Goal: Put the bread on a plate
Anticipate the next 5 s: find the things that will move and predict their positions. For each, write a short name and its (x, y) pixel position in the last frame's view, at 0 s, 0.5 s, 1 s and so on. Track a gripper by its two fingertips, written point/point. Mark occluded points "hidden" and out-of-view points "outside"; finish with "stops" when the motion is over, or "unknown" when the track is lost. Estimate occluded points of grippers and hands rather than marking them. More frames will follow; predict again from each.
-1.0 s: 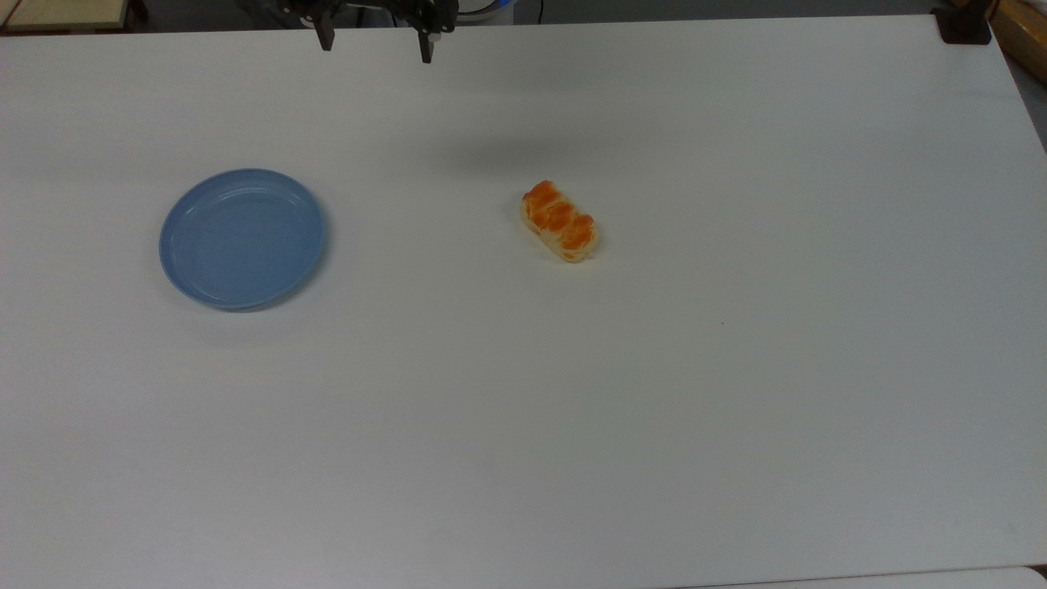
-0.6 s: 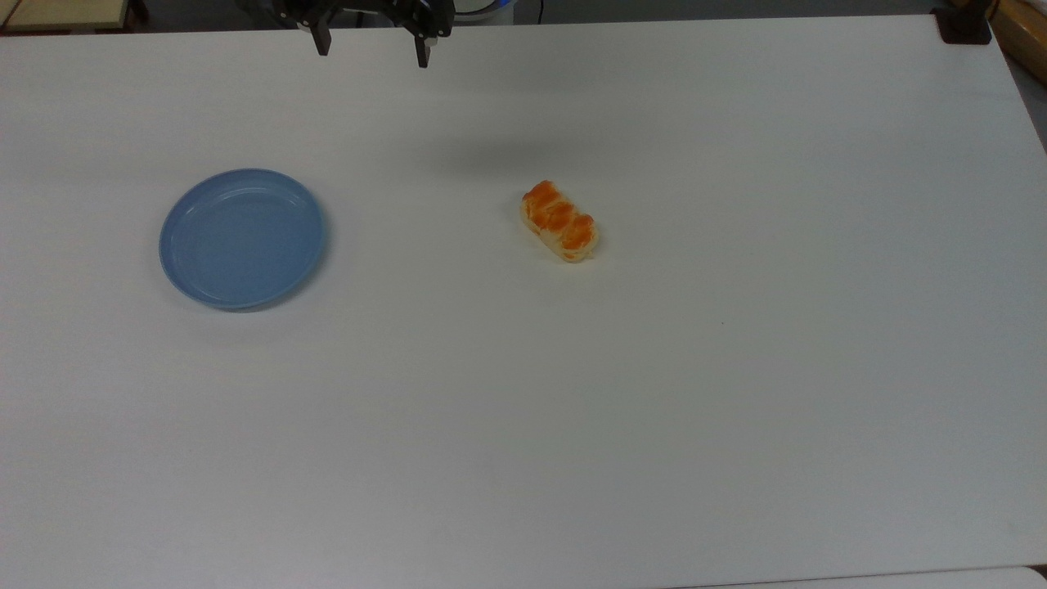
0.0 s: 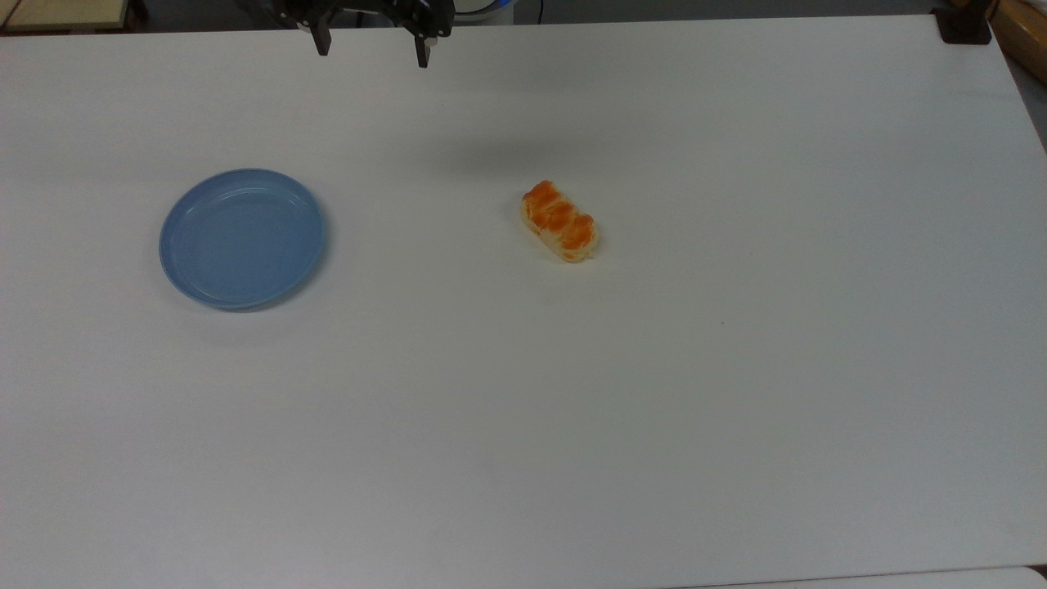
golden bread roll: (560, 221) (560, 221) (560, 221) (560, 221) (560, 221) (560, 221) (555, 225) (565, 213) (478, 161) (305, 131) (243, 195)
gripper: (328, 48)/(417, 59) (336, 51)/(426, 59) (369, 73)/(457, 56) (463, 133)/(534, 101) (513, 199)/(572, 167) (529, 234)/(583, 205) (538, 240)/(572, 223) (554, 228)/(575, 218) (468, 159)/(495, 153) (284, 127)/(319, 127) (224, 191)/(257, 195)

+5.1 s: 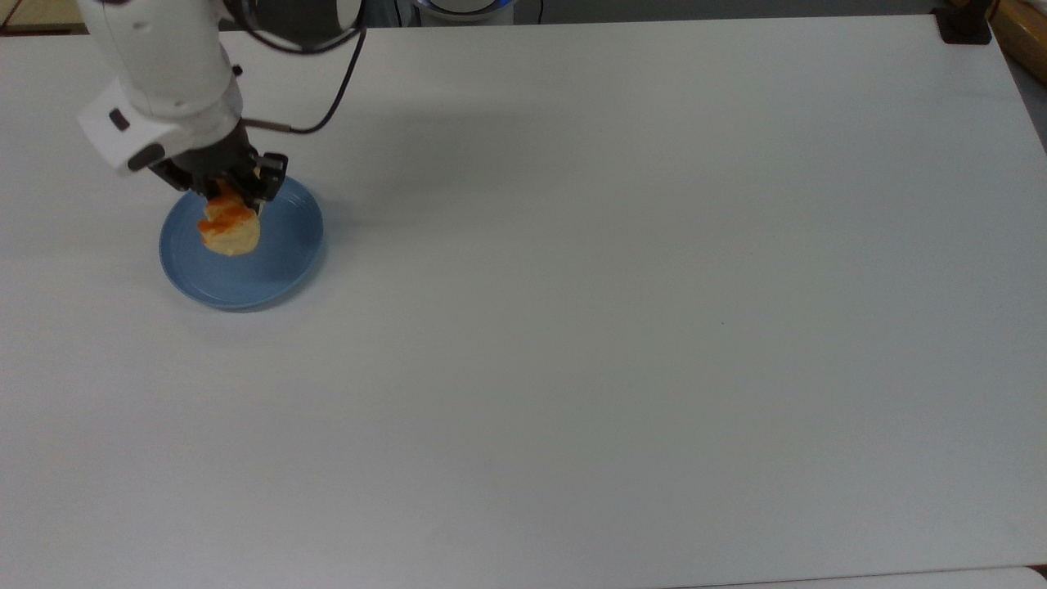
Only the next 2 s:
golden bread roll: (232, 211) (248, 243) (260, 252) stops
gripper: (222, 207)/(254, 211) (232, 239)/(269, 245) (211, 238)/(282, 252) (233, 168)/(309, 195) (337, 95)/(422, 114)

